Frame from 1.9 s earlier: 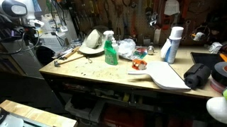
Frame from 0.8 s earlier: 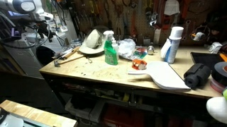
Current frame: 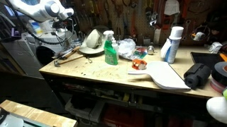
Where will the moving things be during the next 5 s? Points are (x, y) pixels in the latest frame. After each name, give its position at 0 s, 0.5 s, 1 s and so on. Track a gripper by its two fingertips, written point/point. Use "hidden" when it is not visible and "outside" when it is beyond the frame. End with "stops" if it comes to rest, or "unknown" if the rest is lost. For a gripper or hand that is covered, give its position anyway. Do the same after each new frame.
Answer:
khaki wide-brimmed hat: (94, 41) (94, 41) (94, 41) (94, 41) (94, 41) (94, 41) (95, 41) (95, 40) (94, 39) (93, 38) (87, 39)
gripper: (81, 35)/(74, 34) (87, 34)/(81, 33) (88, 33)/(82, 33) (95, 31)/(89, 31) (98, 30)/(93, 30) (99, 31)/(95, 30) (98, 31)/(97, 31) (98, 27)/(98, 27) (93, 26)/(93, 26) (89, 25)/(89, 25) (82, 23)/(81, 23)

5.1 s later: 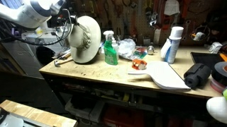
khaki wide-brimmed hat: (85, 39) (83, 37) (88, 33) (92, 29) (95, 27) (100, 27) (119, 25) (131, 22) (141, 23) (160, 21) (161, 22)
gripper: (79, 25)/(79, 25) (77, 21)/(76, 21) (77, 13)/(76, 13) (84, 9)/(84, 8) (89, 7)/(89, 7) (92, 6)/(92, 6) (113, 0)/(113, 0) outside outside outside (158, 2)/(157, 2)

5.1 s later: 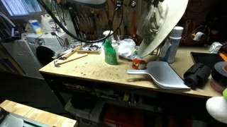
khaki wide-brimmed hat: (161, 22) (161, 23) (159, 27) (160, 30) (164, 31) (167, 33) (172, 35) (177, 36) (177, 43) (177, 45) (177, 45)
gripper: (158, 2)/(158, 2) (158, 2)/(158, 2) (157, 11)/(157, 10) (156, 12)/(156, 12) (163, 16)/(163, 16) (168, 16)/(168, 15) (173, 14)/(173, 13) (178, 12)/(179, 11) (171, 19)/(175, 9) (165, 15)/(169, 4) (176, 8)/(174, 3)

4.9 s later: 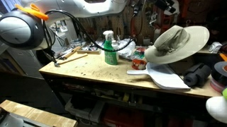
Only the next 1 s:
gripper: (175, 10)/(173, 4) outside outside

